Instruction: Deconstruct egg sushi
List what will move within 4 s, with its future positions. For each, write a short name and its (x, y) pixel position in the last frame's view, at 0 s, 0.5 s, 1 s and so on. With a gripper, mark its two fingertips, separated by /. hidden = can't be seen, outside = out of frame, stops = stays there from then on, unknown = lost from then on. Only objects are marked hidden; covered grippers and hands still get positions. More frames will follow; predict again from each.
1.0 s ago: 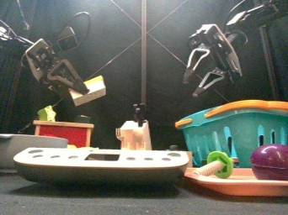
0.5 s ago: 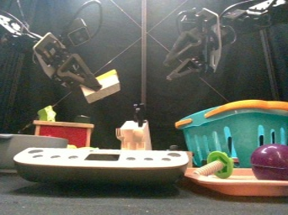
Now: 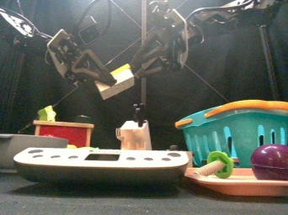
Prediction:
white wooden sushi rice block: (115, 84) (114, 84) (114, 83) (114, 83) (114, 84) (116, 85) (120, 82) (116, 89) (113, 94)
yellow egg sushi topping: (113, 75) (109, 77) (110, 77) (111, 77) (112, 78) (117, 77) (126, 74) (132, 74) (137, 75)
left gripper: (115, 83)/(108, 87) (114, 83)/(108, 87) (115, 83)/(108, 87) (115, 83)/(108, 87) (115, 83)/(108, 87) (115, 83)/(108, 87) (118, 79)/(111, 84) (114, 85)/(107, 89) (110, 89)/(104, 93)
right gripper: (130, 66)/(136, 76) (117, 62)/(123, 72) (112, 65)/(119, 73) (108, 68)/(116, 74) (108, 69)/(114, 75) (115, 72)/(118, 76) (126, 70)/(129, 74) (134, 70)/(136, 74) (140, 70)/(142, 73)

